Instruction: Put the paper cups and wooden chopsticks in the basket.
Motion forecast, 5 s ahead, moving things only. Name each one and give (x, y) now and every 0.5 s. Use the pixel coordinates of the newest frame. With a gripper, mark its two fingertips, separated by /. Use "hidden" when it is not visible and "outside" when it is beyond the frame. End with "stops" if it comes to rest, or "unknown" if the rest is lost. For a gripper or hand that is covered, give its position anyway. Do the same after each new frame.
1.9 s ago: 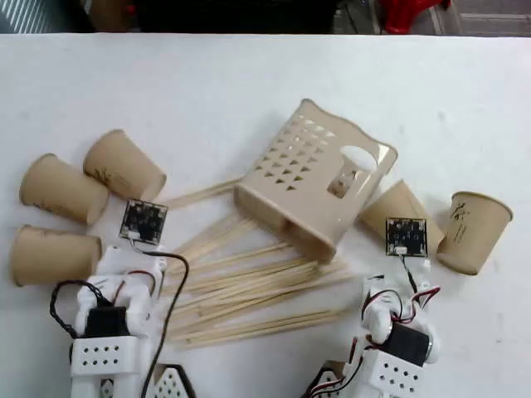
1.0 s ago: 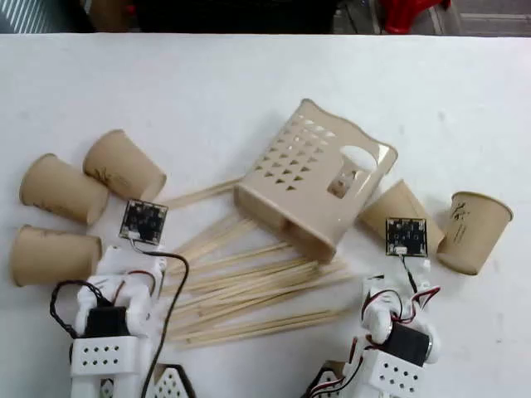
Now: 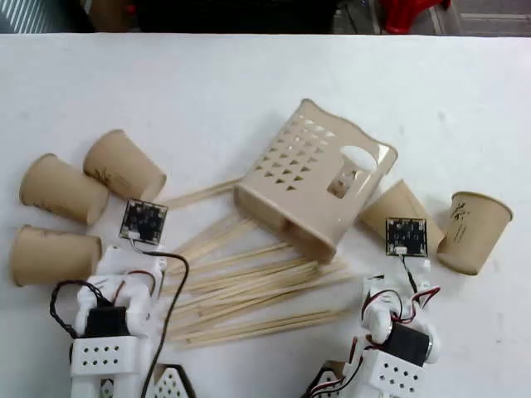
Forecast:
beige plastic basket: (314, 180) (314, 180) (314, 180) (314, 180) (314, 180) (314, 179) (302, 177) (304, 176) (302, 153) (295, 140) (290, 128)
right gripper: (385, 275)/(392, 276) (392, 264)/(399, 264) (383, 190)/(396, 188) (349, 160)/(378, 156) (353, 156)/(391, 155) (350, 163)/(390, 163) (344, 167)/(377, 167) (343, 162)/(368, 162) (349, 128)/(371, 129) (360, 92)/(381, 95) (351, 86)/(372, 88)

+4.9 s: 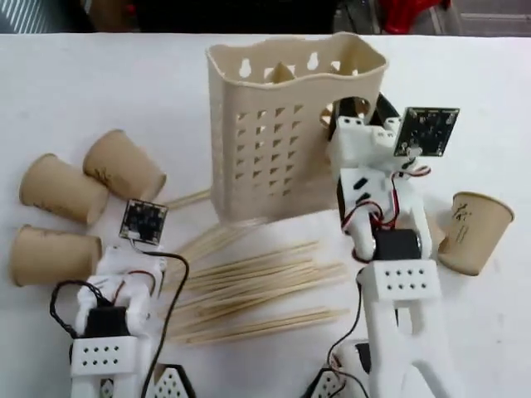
beige plastic basket: (289, 129) (295, 124) (301, 118) (321, 107) (337, 105) (355, 103) (377, 98) (378, 94) (379, 93) (359, 98) (306, 108)
pair of wooden chopsticks: (199, 196) (199, 196) (199, 196) (199, 196) (206, 208) (218, 217) (227, 221) (229, 226) (232, 237) (234, 248) (232, 248)
small bunch of wooden chopsticks: (212, 238) (212, 238) (212, 238) (212, 238) (216, 237) (221, 245) (224, 256) (224, 258) (224, 261) stops
left gripper: (138, 270)/(144, 272) (140, 233)/(147, 235) (163, 196)/(171, 198) (184, 188)/(192, 191) (198, 204)/(206, 208) (209, 221)/(217, 225) (212, 230)/(219, 234) (208, 225)/(215, 229) (209, 235)/(216, 239) (190, 235)/(197, 239) (151, 206)/(158, 209)
right gripper: (350, 87)/(371, 89) (355, 84)/(376, 85) (361, 79)/(381, 81) (379, 72)/(399, 75) (395, 70)/(415, 74) (417, 70)/(437, 75) (442, 70)/(464, 75) (445, 70)/(468, 77) (448, 71)/(472, 78) (426, 70)/(449, 76) (366, 72)/(386, 76)

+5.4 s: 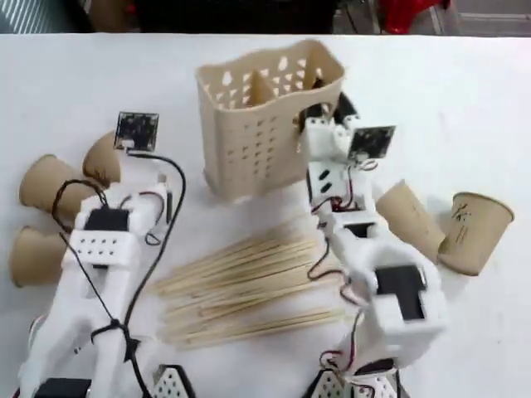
beige plastic basket: (267, 120) (265, 140) (267, 158) (269, 162) (269, 162) (271, 164) (279, 169) (282, 171) (281, 179) (283, 194) (281, 197)
left gripper: (143, 205)/(150, 206) (146, 205)/(153, 206) (147, 203)/(154, 205) (158, 184)/(174, 187) (172, 160)/(200, 165) (185, 141)/(220, 147) (197, 142)/(220, 144) (201, 139)/(216, 138) (194, 129)/(210, 128) (190, 119)/(210, 117) (188, 137)/(211, 141)
right gripper: (318, 79)/(336, 85) (312, 102)/(342, 98) (315, 122)/(339, 124) (313, 132)/(338, 135) (311, 139)/(338, 139) (311, 146)/(341, 144) (324, 153)/(353, 150) (330, 158)/(359, 153) (325, 163)/(356, 159) (324, 172)/(355, 172) (323, 178)/(349, 177)

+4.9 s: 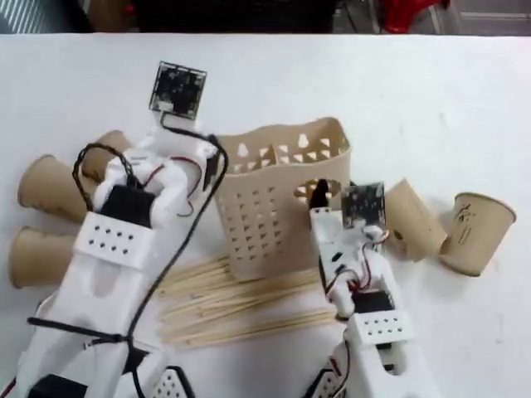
beige plastic basket: (282, 198) (277, 194) (271, 192) (265, 189) (258, 169) (251, 142) (247, 138) (248, 139) (253, 140) stops
left gripper: (189, 133)/(213, 136) (184, 146)/(204, 151) (181, 151)/(199, 156) (179, 157)/(193, 162) (172, 132)/(194, 136) (163, 91)/(201, 89) (143, 98)/(176, 91) (155, 112)/(187, 114) (181, 131)/(209, 137) (175, 119)/(208, 122) (169, 108)/(206, 107)
right gripper: (323, 178)/(349, 178) (319, 174)/(344, 170) (314, 170)/(338, 163) (308, 166)/(332, 156) (303, 148)/(327, 138) (297, 120)/(321, 118) (293, 112)/(314, 115) (292, 114)/(315, 116) (297, 140)/(330, 134) (307, 156)/(344, 149) (317, 171)/(359, 163)

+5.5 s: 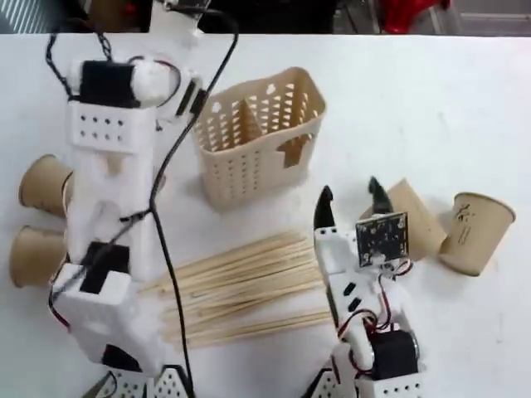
left gripper: (163, 97)/(205, 94) (109, 33)/(168, 51) (41, 158)/(106, 170) (7, 284)/(78, 283) outside outside outside (0, 359)/(0, 358) (4, 278)/(46, 275) outside outside
right gripper: (327, 186)/(373, 177) (360, 186)/(367, 185) (348, 218)/(354, 217) (348, 254)/(356, 254) (348, 261)/(355, 261) (348, 269)/(355, 269) (348, 274)/(354, 274) stops

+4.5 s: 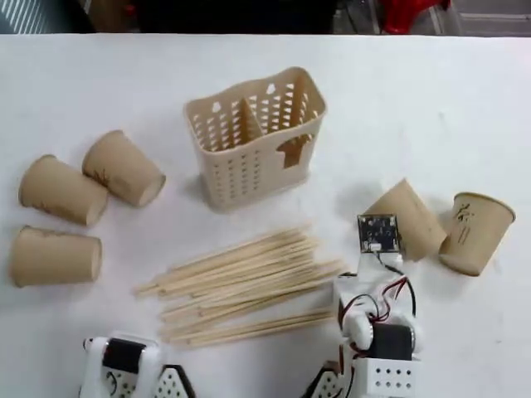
left gripper: outside outside outside outside outside (73, 178)/(104, 182) (124, 158)/(159, 163) (141, 172)/(180, 176) (147, 185)/(176, 189) (149, 187)/(172, 190) (148, 187)/(170, 190)
right gripper: (348, 274)/(354, 274) (348, 274)/(354, 274) (348, 274)/(354, 274) (348, 274)/(354, 274) (348, 274)/(354, 274) (348, 274)/(354, 274) (348, 274)/(354, 274) (348, 274)/(354, 274) (348, 274)/(354, 274) (360, 276)/(367, 275) (378, 280)/(385, 278)

